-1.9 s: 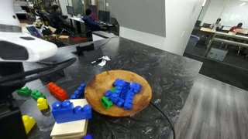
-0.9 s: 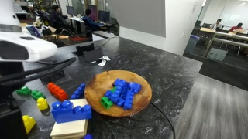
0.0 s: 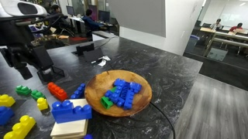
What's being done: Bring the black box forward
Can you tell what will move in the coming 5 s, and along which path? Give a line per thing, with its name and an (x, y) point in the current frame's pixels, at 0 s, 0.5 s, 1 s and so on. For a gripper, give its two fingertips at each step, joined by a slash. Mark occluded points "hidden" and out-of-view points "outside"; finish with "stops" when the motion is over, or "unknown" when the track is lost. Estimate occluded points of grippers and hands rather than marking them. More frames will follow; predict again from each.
gripper: (50, 80)/(30, 78) (49, 80)/(30, 78) (56, 64)/(35, 66) (62, 53)/(45, 55) (63, 52)/(45, 54) (60, 58)/(44, 59) (59, 63)/(45, 63) (56, 68)/(42, 67) (57, 69)/(43, 67) (62, 75)/(50, 73) (62, 78)/(54, 76)

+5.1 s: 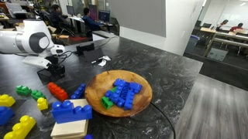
black mesh box: (51, 74) (49, 75) (39, 74) (26, 71) (17, 76) (7, 84) (2, 94) (0, 99) hidden hidden hidden
gripper: (62, 78)/(54, 76) (59, 78)/(58, 78) (54, 76)/(53, 76) (42, 71)/(42, 71) (35, 74)/(34, 74) (27, 82)/(26, 82) (16, 95)/(15, 95) (3, 104)/(2, 104) outside outside outside

